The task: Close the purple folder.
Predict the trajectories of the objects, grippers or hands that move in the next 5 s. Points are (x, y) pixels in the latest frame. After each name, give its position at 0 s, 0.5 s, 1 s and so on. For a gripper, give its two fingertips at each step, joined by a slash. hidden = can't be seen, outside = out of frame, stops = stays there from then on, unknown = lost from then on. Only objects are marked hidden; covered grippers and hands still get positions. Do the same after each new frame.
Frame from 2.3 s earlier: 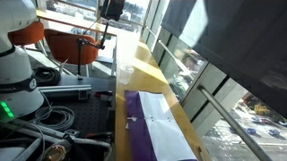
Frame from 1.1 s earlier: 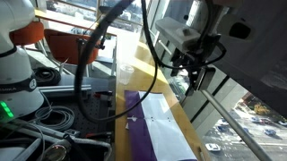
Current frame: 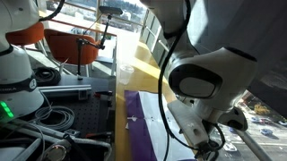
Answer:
gripper: (196, 156)/(182, 134) outside/(176, 143) outside/(177, 149) outside/(177, 149) outside/(176, 146) outside/(175, 148) (178, 158)/(177, 152) (181, 154)/(181, 154) (184, 159)/(181, 148) outside/(178, 142) (181, 159)/(177, 137)

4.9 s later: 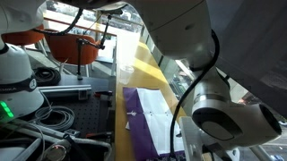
purple folder: (153, 123) (153, 123) (151, 119) (151, 116) (153, 122) (157, 133) (163, 142) (163, 132) (167, 135) (173, 141) (169, 136)
gripper: (181, 159)/(177, 138) (179, 158)/(176, 137) (176, 151)/(174, 140) (176, 142)/(176, 142) (185, 141)/(185, 141) outside (231, 158)/(231, 158) (209, 136)/(209, 136) (225, 129)/(225, 129) (211, 128)/(211, 128) (198, 117)/(198, 117)

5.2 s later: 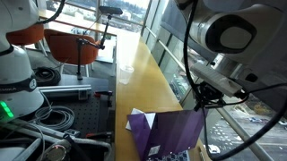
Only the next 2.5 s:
purple folder: (168, 135) (161, 129) (159, 133) stops
gripper: (197, 111)/(196, 110) (200, 97)/(191, 91) (218, 98)/(200, 85) (228, 99)/(207, 84) (196, 87)/(185, 72) (202, 84)/(189, 70)

